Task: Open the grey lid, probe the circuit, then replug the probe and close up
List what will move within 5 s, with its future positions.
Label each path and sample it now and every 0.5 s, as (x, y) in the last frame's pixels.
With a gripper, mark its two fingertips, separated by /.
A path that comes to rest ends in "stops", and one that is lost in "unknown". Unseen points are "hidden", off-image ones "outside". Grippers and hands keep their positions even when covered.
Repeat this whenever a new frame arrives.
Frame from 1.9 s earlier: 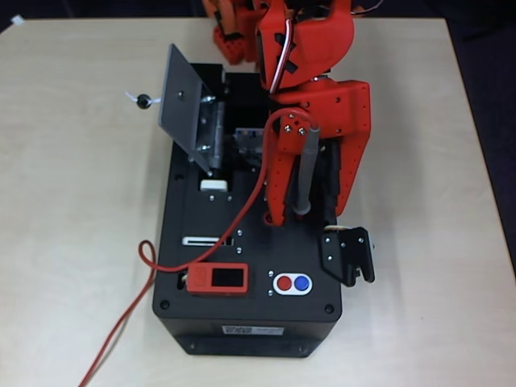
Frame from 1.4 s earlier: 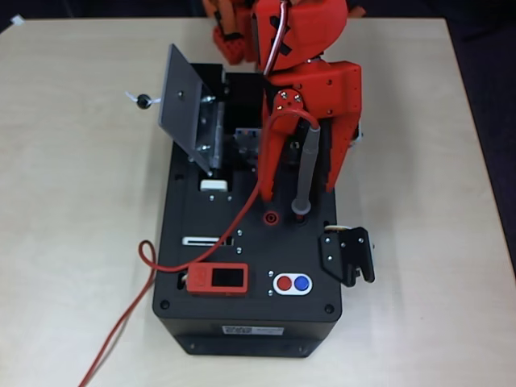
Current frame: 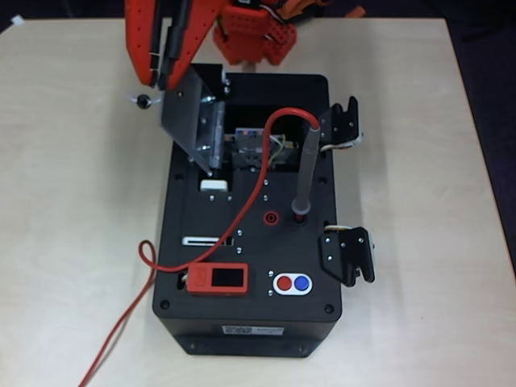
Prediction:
grey hinged lid: (185, 110) (185, 110) (185, 110) (185, 110) (216, 109) (250, 125) (264, 136) stops
red robot gripper: (152, 85)/(164, 88) (74, 94)/(85, 99) (64, 119)/(74, 123) (72, 148)/(83, 153) (125, 174)/(136, 177) (181, 187)/(192, 188) (224, 151)/(236, 152) (244, 103)/(256, 103) (248, 71)/(260, 69) (239, 66)/(251, 64) outside

